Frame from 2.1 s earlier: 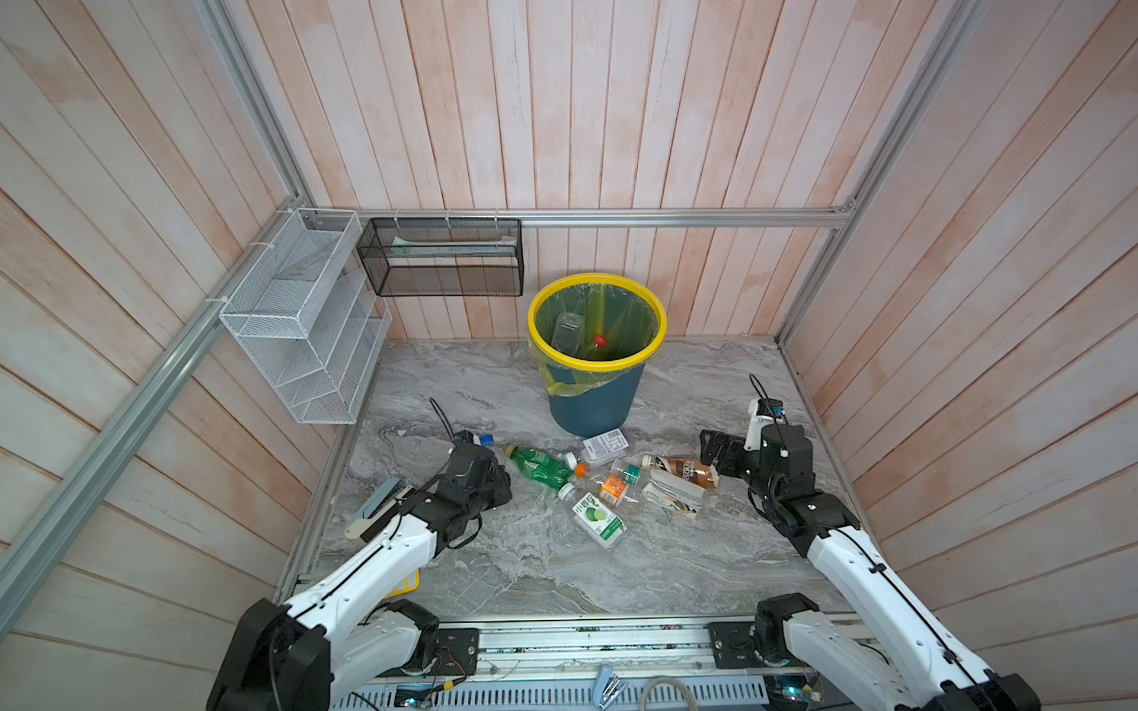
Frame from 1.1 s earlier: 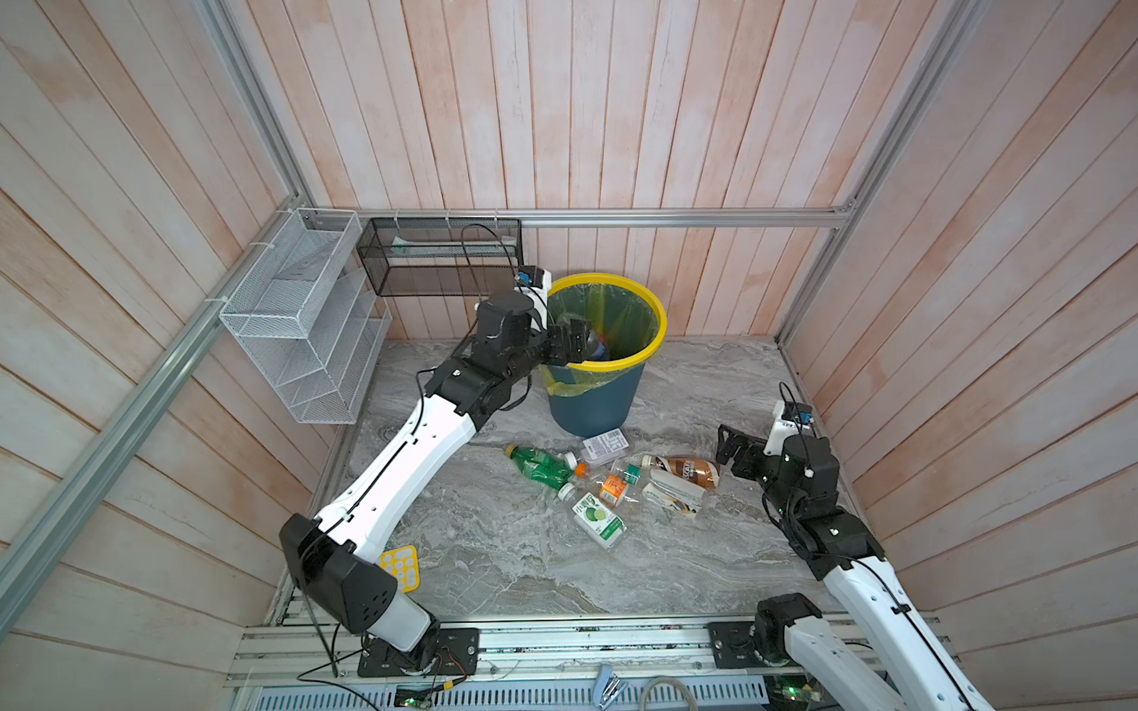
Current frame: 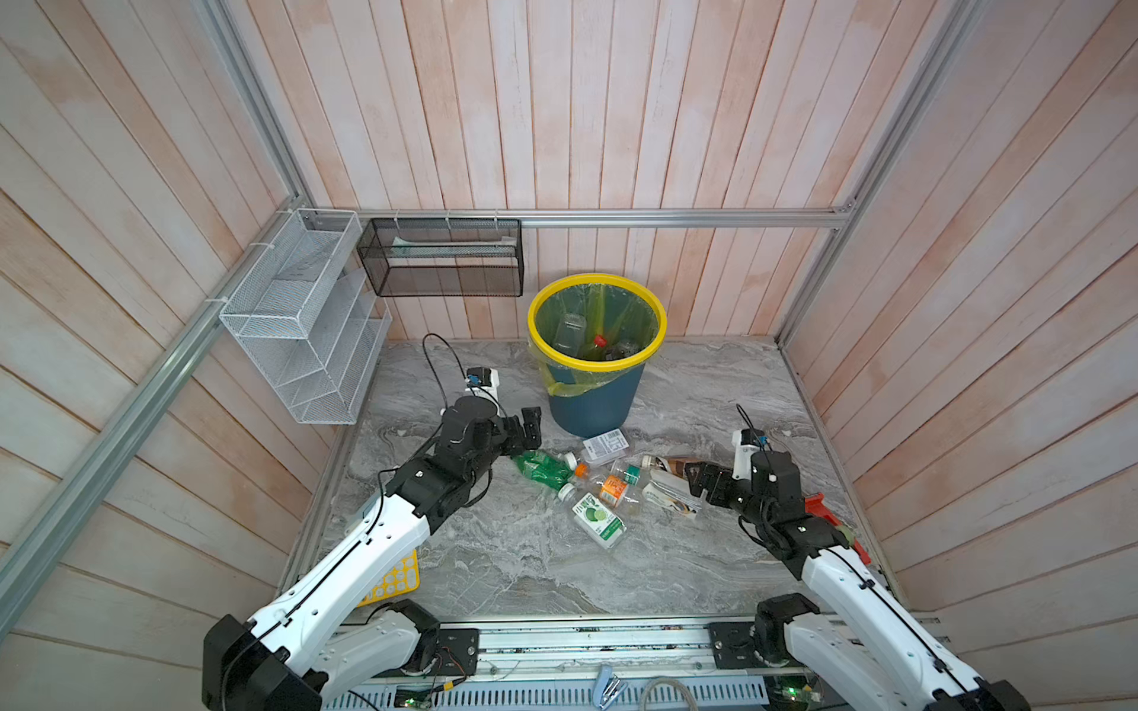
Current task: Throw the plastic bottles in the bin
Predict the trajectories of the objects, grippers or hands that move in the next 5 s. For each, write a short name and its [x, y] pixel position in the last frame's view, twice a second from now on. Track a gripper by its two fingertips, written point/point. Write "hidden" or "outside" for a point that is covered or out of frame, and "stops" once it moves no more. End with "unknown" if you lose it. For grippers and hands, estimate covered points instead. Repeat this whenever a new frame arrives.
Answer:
clear bottle with teal neck band: [667, 489] [666, 491] [664, 492] [662, 491] [662, 489] [668, 459] [744, 337] [594, 318] [580, 350] stops
left gripper: [519, 411]/[539, 412] [510, 424]/[530, 424] [507, 426]/[527, 426] [504, 427]/[524, 427] [496, 431]/[515, 431] [489, 438]/[509, 442] [497, 446]/[514, 452] [503, 450]/[521, 460] stops
right gripper: [685, 473]/[695, 462] [670, 489]/[680, 473] [659, 497]/[675, 481] [649, 504]/[672, 487] [651, 509]/[676, 491] [661, 480]/[691, 468] [719, 374]/[764, 373] [617, 337]/[638, 331] [690, 349]/[711, 353] [692, 445]/[708, 433] [683, 460]/[700, 444]

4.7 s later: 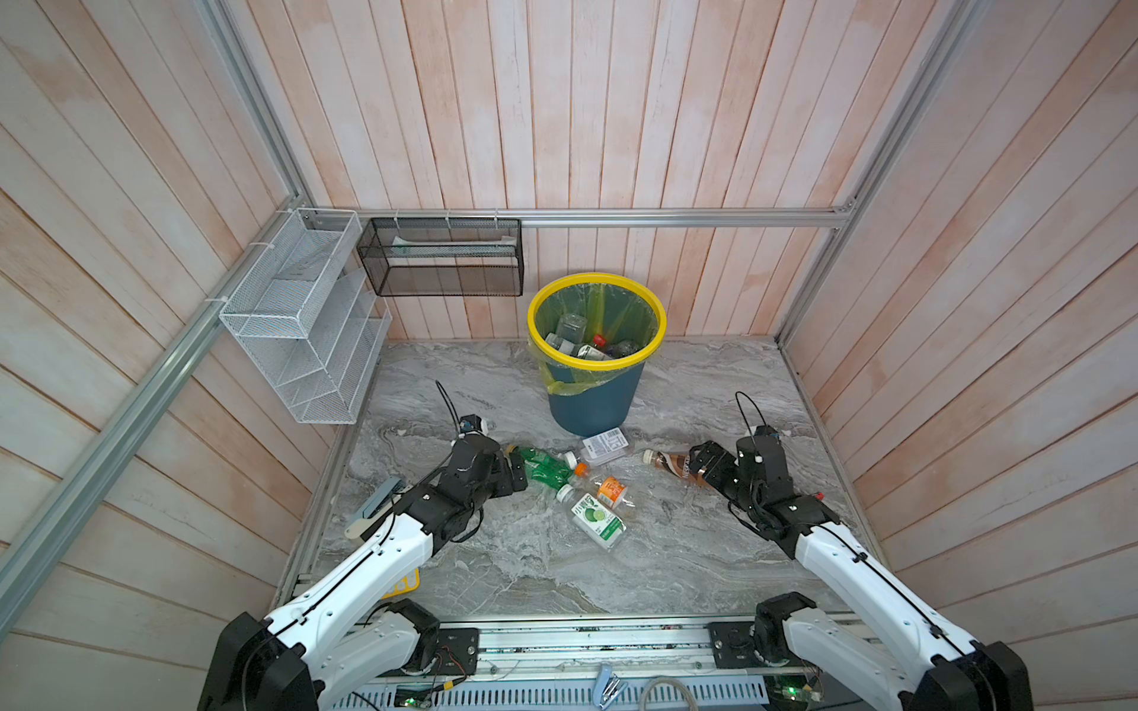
brown-labelled bottle: [681, 466] [680, 467] [678, 463] [683, 455] [739, 385] [649, 344] [570, 339] stops
left gripper: [507, 451]/[525, 464] [508, 453]/[526, 465] [509, 453]/[526, 466] [506, 453]/[524, 466] [499, 458]/[516, 467] [499, 460]/[516, 469] [502, 459]/[520, 469] [523, 456]/[535, 479] [540, 454]/[547, 482] [547, 452]/[540, 479] [532, 451]/[523, 477]
right gripper: [688, 457]/[706, 443] [680, 463]/[697, 445] [674, 461]/[687, 439] [672, 451]/[693, 453] [722, 377]/[755, 389] [659, 331]/[680, 326] [652, 290]/[672, 289] [693, 366]/[712, 366] [699, 430]/[715, 424] [699, 441]/[715, 434] [700, 441]/[716, 434]

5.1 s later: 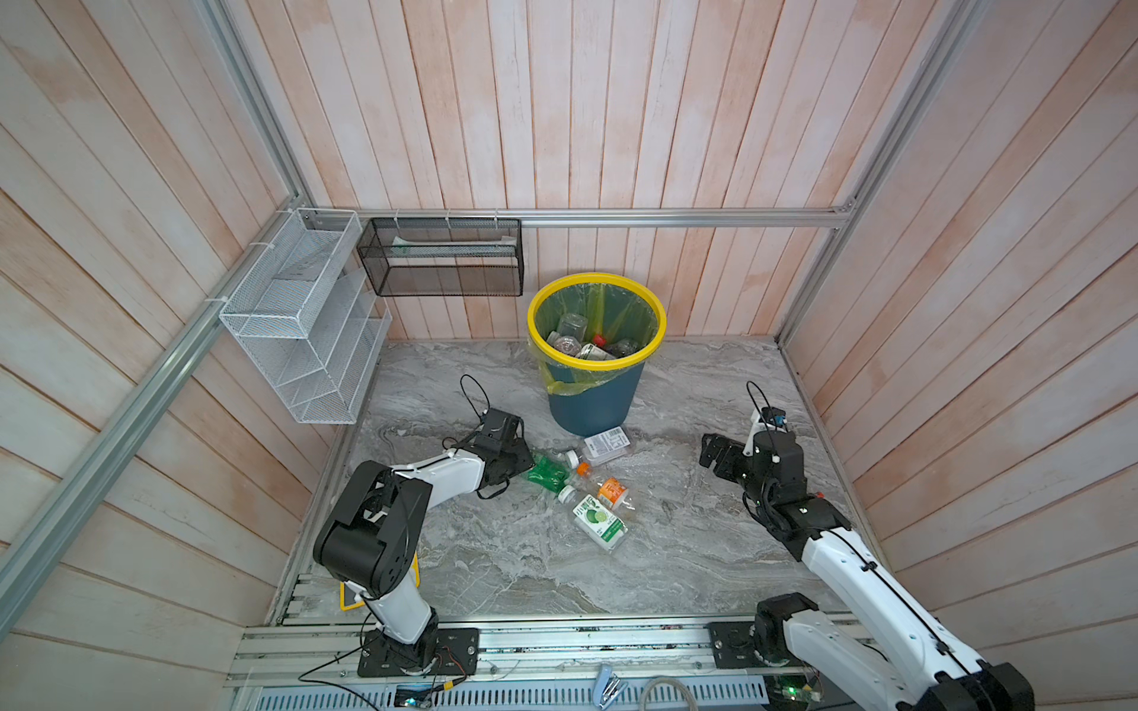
green soda bottle: [537, 467] [526, 469] [530, 466] [530, 461] [516, 469] [511, 385] [579, 287] [619, 343] stops
left gripper: [530, 451]/[521, 476] [516, 451]/[507, 476] [536, 454]/[519, 476] [546, 458]/[522, 472] [532, 467]/[505, 477] [497, 388]/[526, 381] [560, 279]/[590, 277] [550, 320]/[572, 324] [510, 366]/[533, 363] [470, 412]/[493, 403] [461, 425]/[484, 418]
right gripper: [701, 441]/[717, 434] [702, 441]/[718, 434] [701, 448]/[717, 441] [702, 453]/[718, 446] [702, 455]/[718, 448] [703, 453]/[719, 446] [697, 448]/[715, 443] [688, 457]/[706, 451] [642, 493]/[664, 482] [596, 530]/[622, 513] [578, 531]/[605, 515]

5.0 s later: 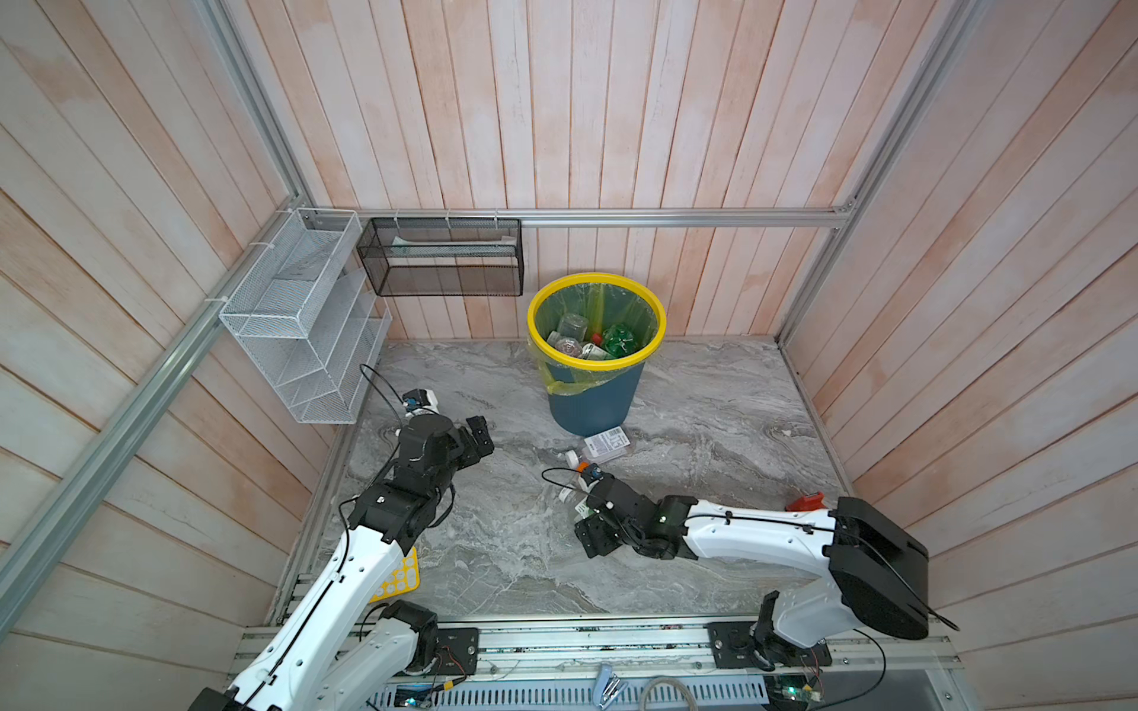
bottle with lime label: [594, 515] [594, 515] [592, 519] [587, 521] [640, 430] [660, 288] [581, 336] stops
clear bottle with orange cap: [606, 485] [610, 480] [610, 480] [610, 480] [610, 480] [610, 480] [610, 480] [610, 480] [610, 480] [608, 485] [649, 442]
left gripper: [461, 425]/[484, 418] [457, 428]/[480, 423] [457, 430]/[480, 427] [455, 432]/[478, 428] [450, 443]/[473, 443] [457, 444]/[482, 444] [461, 446]/[484, 446] [461, 448]/[484, 448] stops
right gripper: [578, 531]/[605, 515] [567, 531]/[597, 517] [583, 531]/[608, 515] [582, 533]/[606, 519] [624, 462]/[663, 453] [642, 325]/[679, 318] [633, 322]/[649, 311] [647, 425]/[667, 421] [621, 491]/[638, 475] [601, 501]/[621, 483] [638, 461]/[668, 452]

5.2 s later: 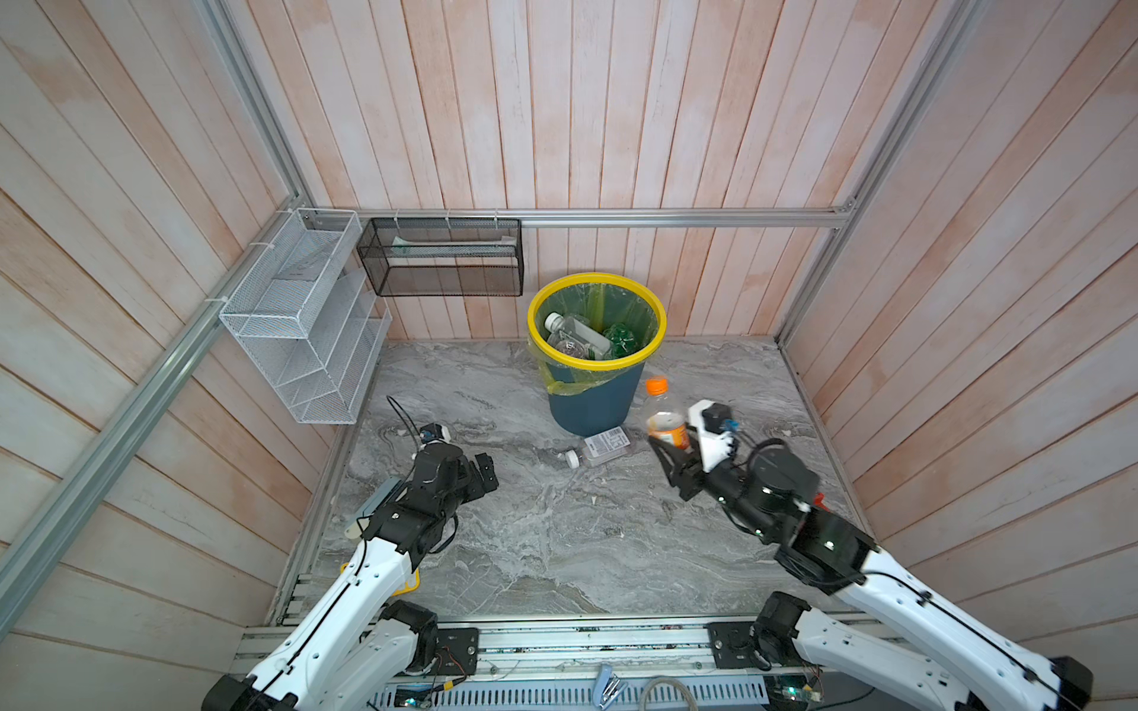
clear bottle with orange cap: [665, 425] [670, 308] [605, 316] stops
clear bottle with white label: [599, 448] [599, 448] [599, 448] [599, 448] [599, 448] [601, 451] [606, 457] [607, 462] [606, 464] hidden [581, 499]
left gripper: [466, 451]/[489, 455] [473, 451]/[498, 455] [475, 450]/[498, 451] [495, 458]/[518, 460] [586, 457]/[592, 480] [605, 454]/[612, 483] [604, 457]/[614, 490] [606, 461]/[622, 493] [607, 464]/[624, 491] [592, 486]/[607, 512] [580, 507]/[599, 528]
right gripper: [653, 444]/[686, 439] [653, 331]/[692, 332] [644, 334]/[662, 322] [665, 416]/[685, 412] [695, 454]/[713, 449] stops

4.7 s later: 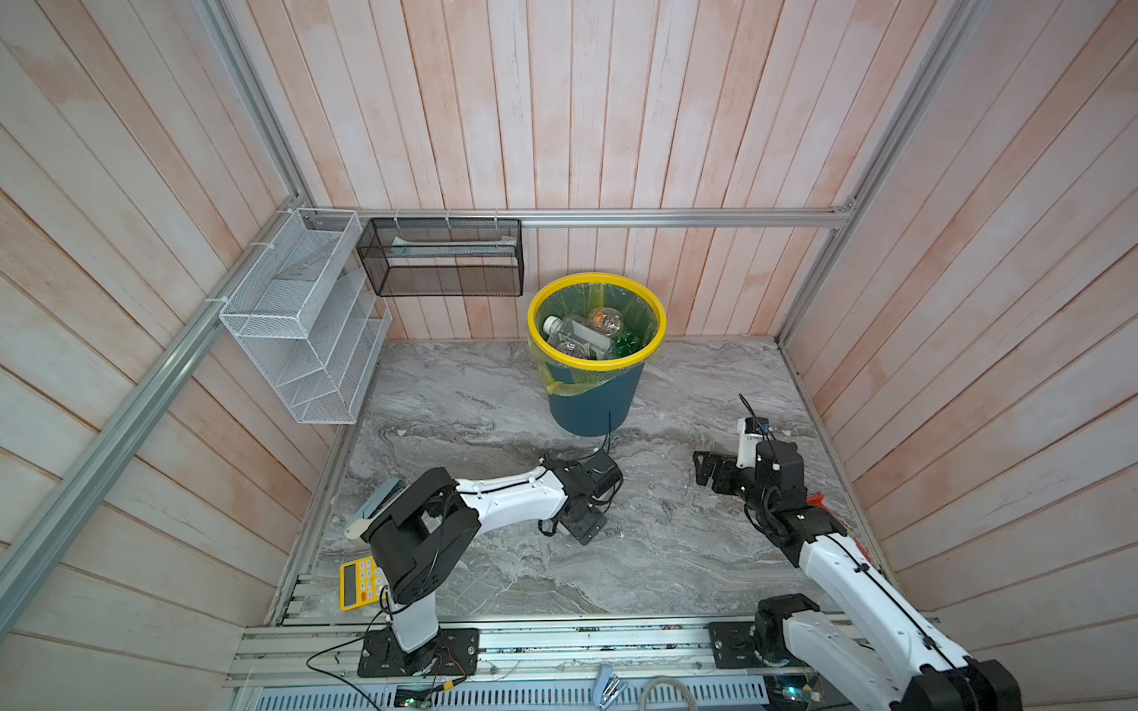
clear bottle with white label: hidden [581, 499] [580, 495] [586, 433] [541, 314] [563, 312] [581, 324] stops
left gripper: [580, 507]/[596, 531] [580, 507]/[603, 524] [571, 493]/[594, 513] [569, 443]/[593, 458] [524, 339]/[562, 338] [548, 315]/[575, 318] [544, 339]/[564, 343] [481, 400]/[508, 401] [418, 447]/[462, 440] [396, 454]/[452, 439] [400, 439]/[455, 425]
right gripper: [693, 457]/[711, 453] [692, 457]/[709, 453] [692, 457]/[710, 453] [693, 457]/[711, 453] [695, 455]/[713, 452] [696, 455]/[714, 451] [703, 448]/[723, 447] [713, 437]/[745, 441] [718, 429]/[768, 435] stops

